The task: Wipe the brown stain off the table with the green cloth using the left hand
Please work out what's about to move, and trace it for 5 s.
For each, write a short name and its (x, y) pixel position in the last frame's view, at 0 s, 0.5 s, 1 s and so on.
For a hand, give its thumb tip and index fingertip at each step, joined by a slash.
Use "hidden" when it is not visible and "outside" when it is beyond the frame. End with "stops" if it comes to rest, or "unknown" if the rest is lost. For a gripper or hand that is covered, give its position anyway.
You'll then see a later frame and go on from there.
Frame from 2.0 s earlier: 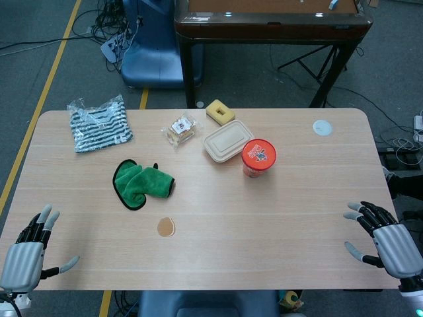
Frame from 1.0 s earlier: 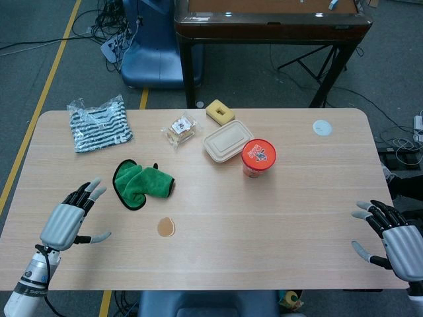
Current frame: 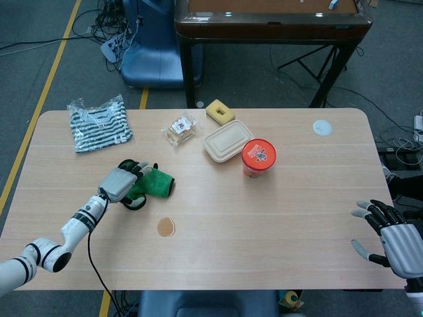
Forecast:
green cloth with black trim: (141, 184) (141, 184) (138, 185) (133, 188) (133, 192) (132, 195) (130, 200) (125, 209) (126, 206) (142, 219) (157, 229)
left hand: (144, 198)/(151, 169) (144, 199)/(152, 172) (138, 200)/(143, 176) (133, 200)/(135, 180) (134, 202)/(136, 184) (134, 202)/(136, 188) (133, 203)/(133, 192) (132, 204)/(131, 196) (133, 197)/(131, 189) (151, 212)/(149, 203) (169, 230)/(167, 220)

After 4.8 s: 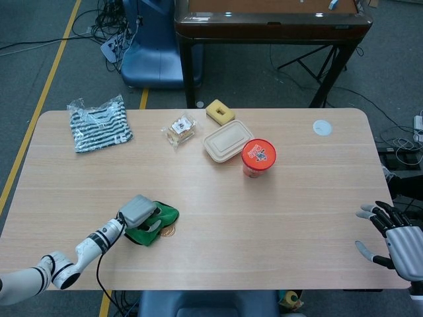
green cloth with black trim: (151, 223) (166, 239) (160, 234) (149, 223) (146, 222) (163, 241) (167, 247) (152, 228) (138, 199) (142, 185) (145, 184)
left hand: (161, 221)/(159, 211) (180, 244)/(181, 233) (172, 233)/(173, 223) (157, 214)/(157, 205) (158, 216)/(157, 207) (177, 245)/(178, 235) (180, 248)/(181, 238) (163, 216)/(162, 208) (147, 184)/(144, 175) (143, 170)/(141, 160) (132, 177)/(129, 153)

